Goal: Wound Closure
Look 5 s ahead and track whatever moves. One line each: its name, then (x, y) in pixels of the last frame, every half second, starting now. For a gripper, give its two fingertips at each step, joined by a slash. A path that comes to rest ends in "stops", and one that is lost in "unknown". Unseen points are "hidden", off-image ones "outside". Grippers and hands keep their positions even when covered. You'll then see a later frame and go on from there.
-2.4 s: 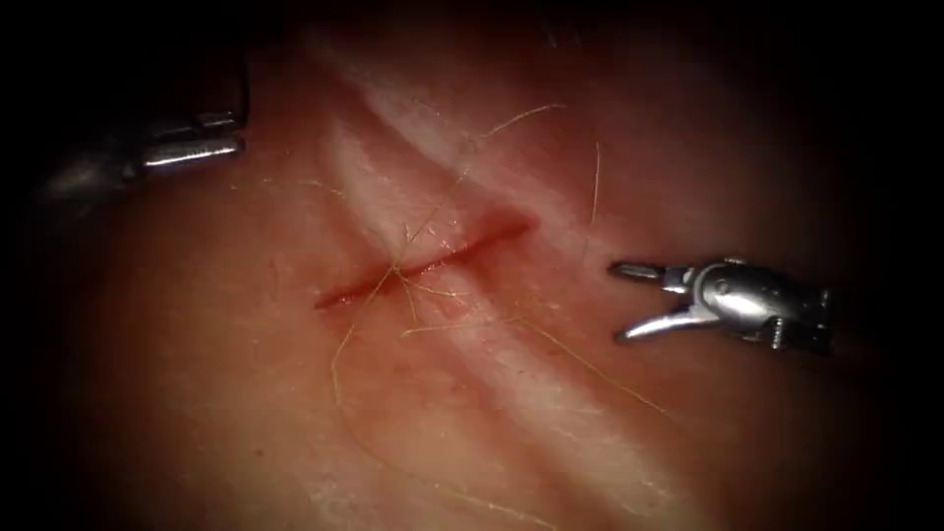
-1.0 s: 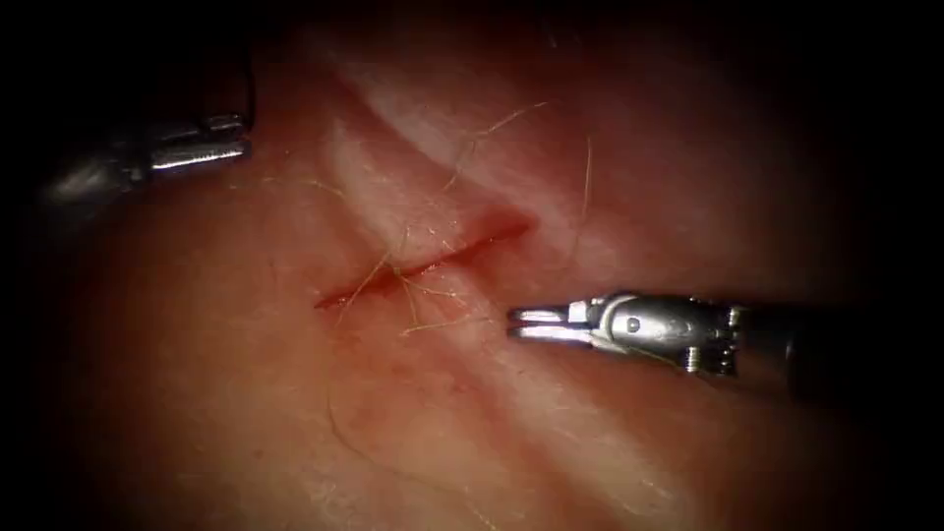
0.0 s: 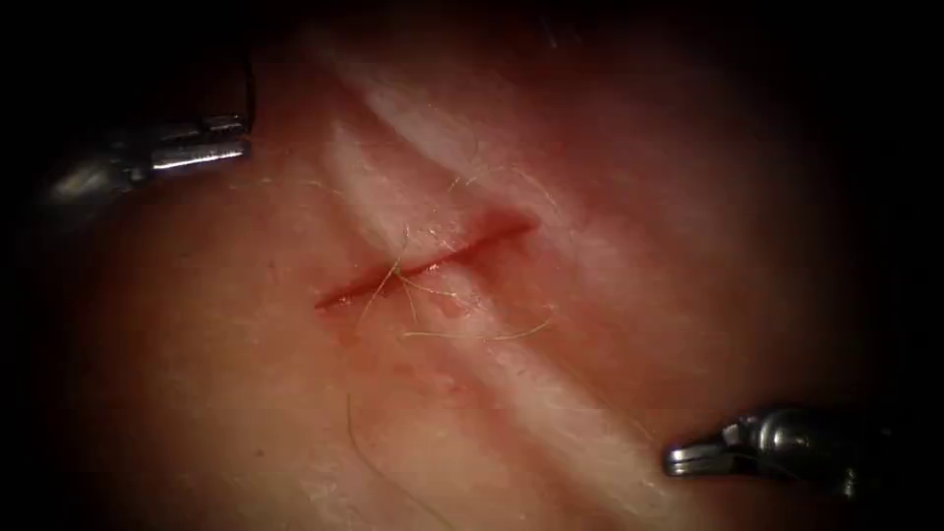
curved suture needle: (236, 108) (238, 108) (238, 108) (242, 110) hidden hidden hidden (207, 369) stops
thin yellow suture thread: (435, 317) (441, 335) (443, 342) (452, 325) (449, 306) (435, 288) (426, 292) stops
left gripper: (243, 121)/(249, 149) (245, 122)/(251, 149) (245, 122)/(251, 149) (251, 125)/(257, 152) (195, 140)/(205, 178) (97, 162)/(114, 220) outside outside outside outside (549, 258)/(575, 370)
right gripper: (665, 456)/(667, 469) outside outside outside outside (760, 341)/(764, 435) outside outside outside outside (611, 55)/(592, 115)

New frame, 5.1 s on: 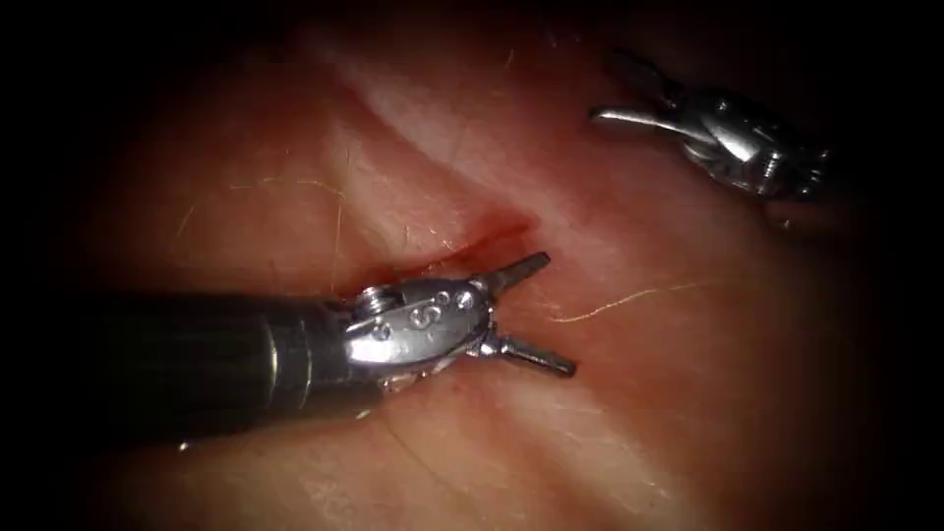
thin yellow suture thread: (420, 295) (420, 295) (420, 295) (424, 303) (432, 324) (413, 327) (398, 324) (398, 324) (404, 324) (432, 321) (461, 318)
left gripper: (549, 258)/(575, 370) (641, 261)/(678, 366) (722, 259)/(755, 352) (707, 279)/(724, 342) (620, 323)/(625, 353) (540, 389)/(539, 407) (518, 434)/(513, 450) (522, 433)/(517, 448) (550, 409)/(546, 438) (621, 336)/(618, 427) (693, 262)/(691, 417)
right gripper: (611, 55)/(592, 115) (652, 65)/(634, 127) (672, 76)/(656, 138) (663, 108)/(651, 173) (646, 179)/(644, 251) (572, 280)/(585, 355) (474, 344)/(501, 419) (423, 378)/(456, 431) (451, 379)/(455, 390) (471, 313)/(474, 324) (492, 248)/(493, 259)

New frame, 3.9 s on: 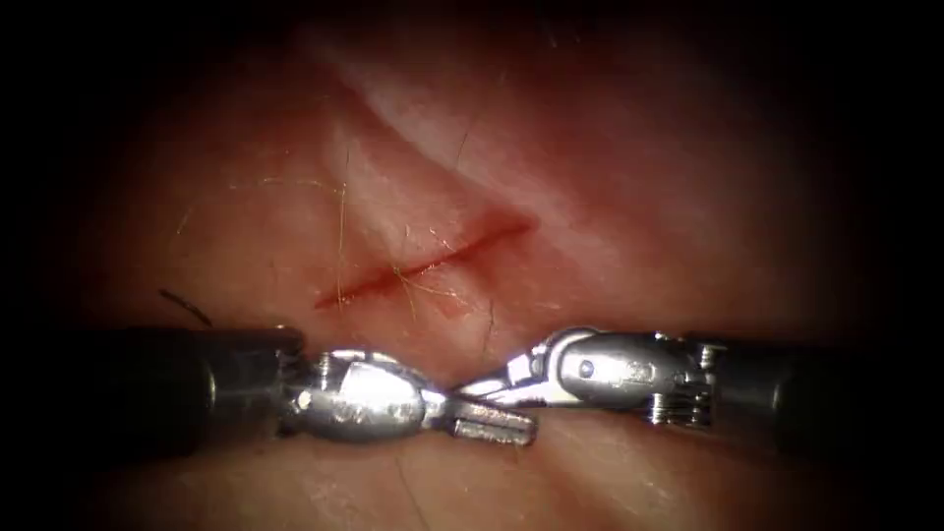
thin yellow suture thread: (398, 324) (427, 322) (455, 319) (468, 317) (457, 317) (447, 317) (407, 313) (386, 308) (399, 307) (410, 309) (418, 313)
left gripper: (535, 423)/(531, 440) (607, 350)/(604, 429) (678, 277)/(676, 419) (708, 248)/(707, 405) (673, 284)/(673, 384) (639, 320)/(640, 362) (508, 312)/(509, 332) (440, 267)/(442, 288) (453, 237)/(456, 257) (485, 249)/(488, 268) (532, 281)/(535, 298)
right gripper: (447, 392)/(451, 403) (467, 327)/(470, 337) (488, 261)/(489, 272) (510, 227)/(510, 238) (536, 240)/(536, 251) (562, 253)/(562, 263) (609, 255)/(617, 306) (620, 176)/(624, 213) (551, 156)/(551, 167) (494, 174)/(496, 199) (464, 169)/(469, 215)

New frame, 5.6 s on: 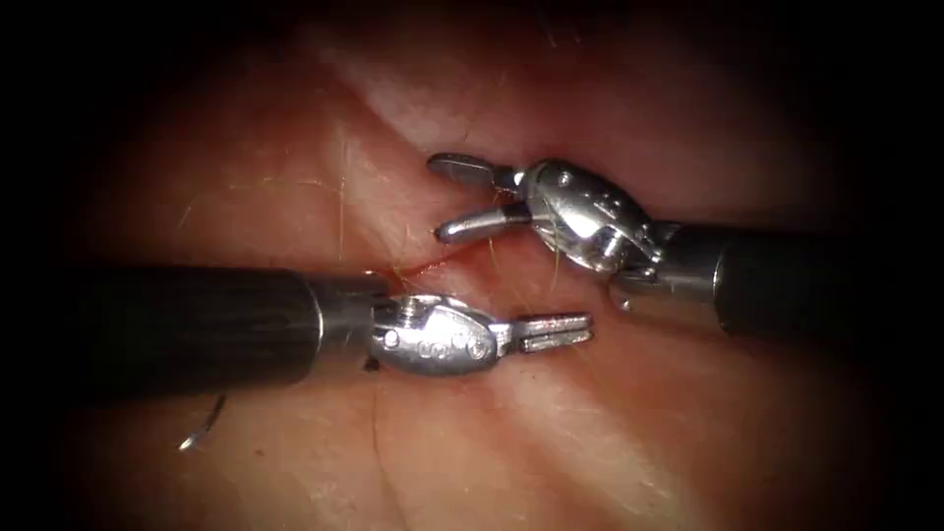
thin yellow suture thread: (428, 317) (433, 317) (435, 313) (438, 305) (446, 300) (459, 296) (468, 285) (464, 288) (450, 302) (440, 313) (443, 313)
left gripper: (588, 319)/(592, 335) (601, 309)/(603, 326) (574, 242)/(575, 260) (543, 160)/(544, 178) (533, 117)/(534, 133) (521, 113)/(521, 128) (497, 142)/(497, 157) (491, 179)/(491, 194) (496, 222)/(496, 237) (500, 252)/(500, 267) (499, 232)/(499, 246)
right gripper: (428, 162)/(437, 235) (430, 202)/(439, 270) (443, 229)/(453, 299) (453, 251)/(469, 323) (451, 275)/(480, 348) (455, 273)/(490, 347) (472, 208)/(500, 282) (476, 173)/(497, 243) (471, 160)/(485, 219) (470, 145)/(472, 195) (479, 125)/(460, 168)

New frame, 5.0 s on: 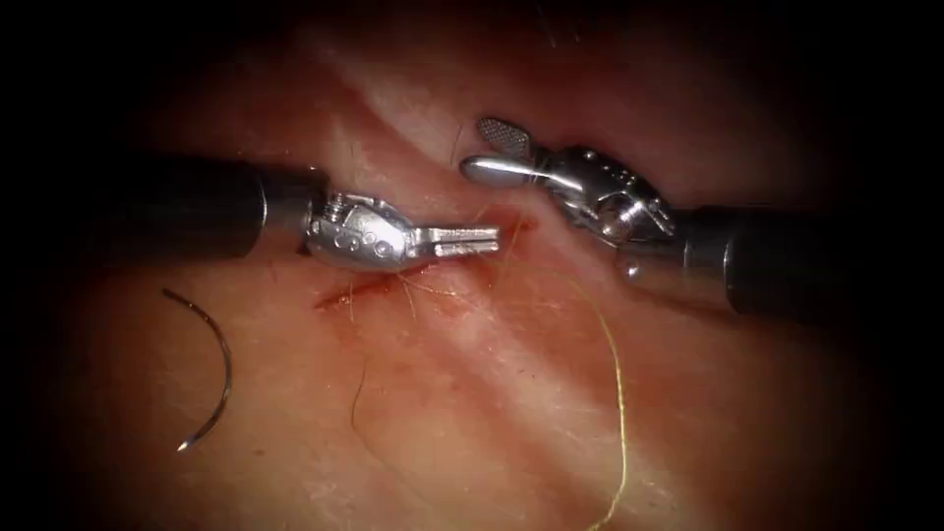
thin yellow suture thread: (443, 313) (443, 313) (443, 313) (437, 313) (404, 298) (386, 253) (390, 196) (391, 178) (394, 186) stops
left gripper: (499, 232)/(499, 246) (497, 235)/(497, 249) (494, 236)/(494, 251) (477, 230)/(477, 244) (428, 171)/(428, 186) outside outside outside outside outside outside
right gripper: (479, 125)/(460, 168) (443, 115)/(422, 156) (416, 156)/(415, 165) (423, 166)/(423, 175) (442, 195)/(442, 205) (467, 244)/(466, 254) (490, 296)/(488, 305) (502, 333)/(501, 342) (521, 378)/(520, 388) (530, 400)/(528, 410) (527, 406)/(526, 415)

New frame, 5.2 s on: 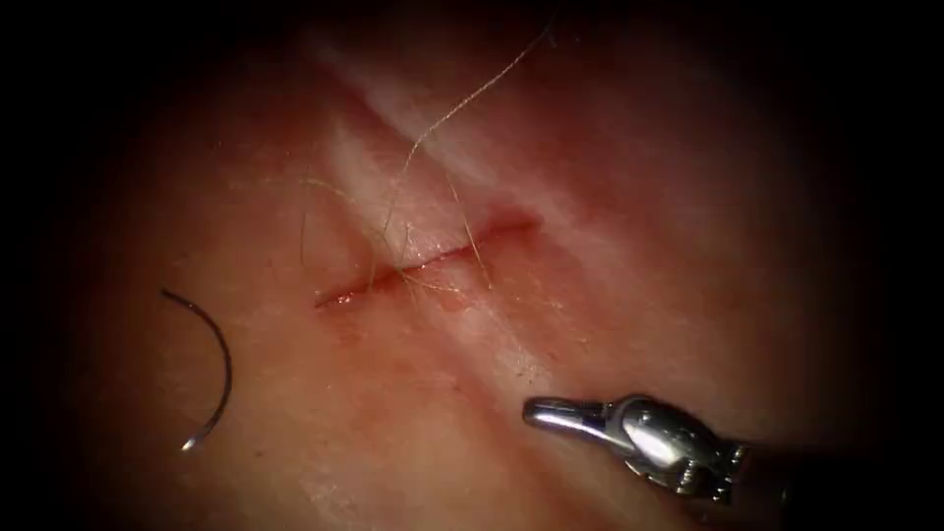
curved suture needle: (208, 369) (208, 369) (208, 369) (208, 369) (208, 369) (208, 369) (208, 369) (208, 369) (208, 369) (220, 368) (239, 366)
thin yellow suture thread: (395, 189) (398, 189) (402, 197) (385, 226) (354, 280) (322, 339) (336, 339) (362, 337) (383, 332) (432, 338) (472, 347)
left gripper: outside outside outside (388, 0)/(389, 6) (402, 73)/(404, 85) (420, 164)/(422, 184) (451, 183)/(457, 204) (483, 253)/(487, 273) (496, 282)/(497, 299) (508, 251)/(509, 267) (507, 245)/(507, 260)
right gripper: (525, 407)/(524, 416) (531, 407)/(530, 417) (531, 404)/(532, 465) (597, 380)/(599, 458) (533, 313)/(536, 379) (432, 236)/(437, 288) (361, 226)/(363, 268) (394, 178)/(396, 219) (460, 155)/(468, 192) (510, 202)/(527, 240) (522, 263)/(548, 297)

